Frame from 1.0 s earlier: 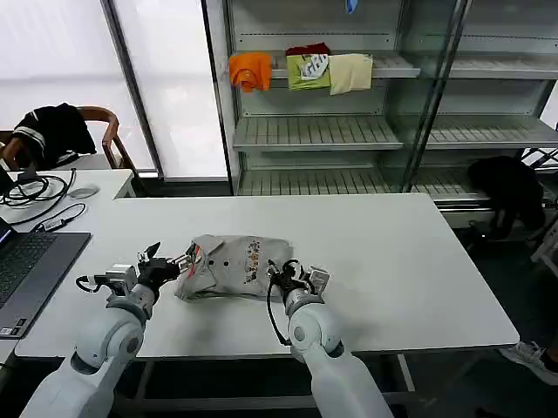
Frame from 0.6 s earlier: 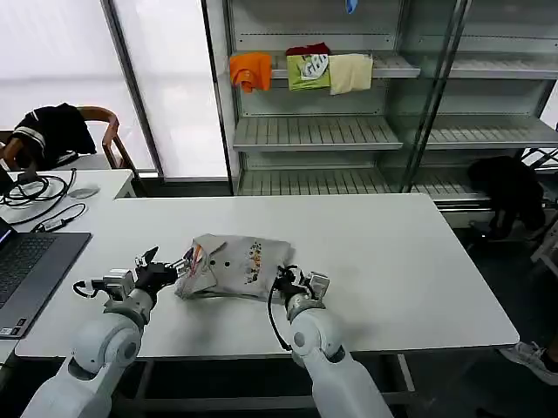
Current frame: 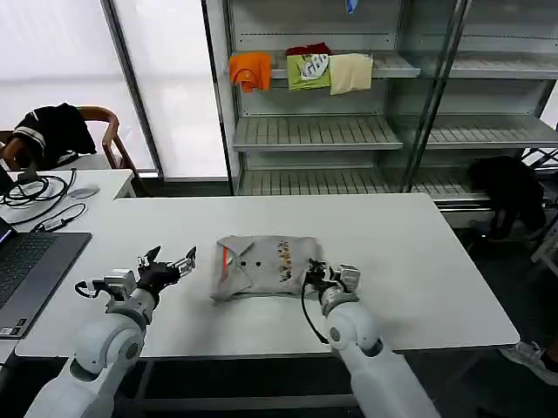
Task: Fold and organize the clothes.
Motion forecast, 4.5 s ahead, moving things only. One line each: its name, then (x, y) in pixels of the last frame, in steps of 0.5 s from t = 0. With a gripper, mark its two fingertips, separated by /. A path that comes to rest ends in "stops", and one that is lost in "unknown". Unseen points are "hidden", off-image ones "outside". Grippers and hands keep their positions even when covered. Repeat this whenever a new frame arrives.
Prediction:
folded grey polo shirt: (267, 266) (309, 262) stops
robot's left gripper: (164, 245)/(194, 245) (172, 247)/(202, 248) (178, 252)/(208, 252) (181, 256)/(211, 256) (181, 260)/(211, 260) (181, 261)/(211, 262) (175, 259)/(205, 258) (163, 248)/(195, 244) (154, 239)/(186, 235) (158, 239)/(191, 236)
robot's right gripper: (309, 256)/(309, 256) (338, 252)/(365, 252) (332, 252)/(361, 250) (325, 269)/(355, 269) (328, 280)/(357, 281) (332, 270)/(362, 272) (326, 217)/(357, 214) (367, 201)/(399, 200) (415, 230)/(450, 234) (426, 248)/(462, 252)

